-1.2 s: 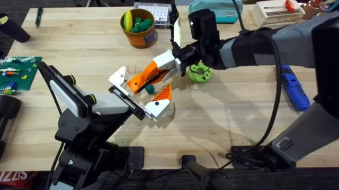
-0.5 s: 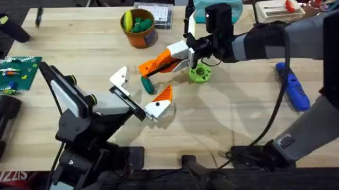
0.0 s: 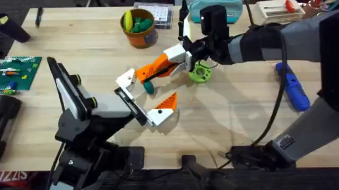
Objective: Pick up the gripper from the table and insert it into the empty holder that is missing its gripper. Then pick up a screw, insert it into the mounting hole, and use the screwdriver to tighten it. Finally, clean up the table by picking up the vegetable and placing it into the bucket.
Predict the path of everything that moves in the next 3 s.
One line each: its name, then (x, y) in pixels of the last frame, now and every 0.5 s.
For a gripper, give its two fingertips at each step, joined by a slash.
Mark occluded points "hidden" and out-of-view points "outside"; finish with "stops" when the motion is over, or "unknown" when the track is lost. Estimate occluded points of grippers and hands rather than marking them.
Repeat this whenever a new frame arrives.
left gripper: (133, 69)/(176, 92) (132, 68)/(175, 91) (131, 68)/(174, 90) (138, 70)/(179, 98) stops
right gripper: (141, 80)/(143, 83) (139, 80)/(141, 83) (136, 84)/(138, 87) (134, 87)/(136, 90) stops

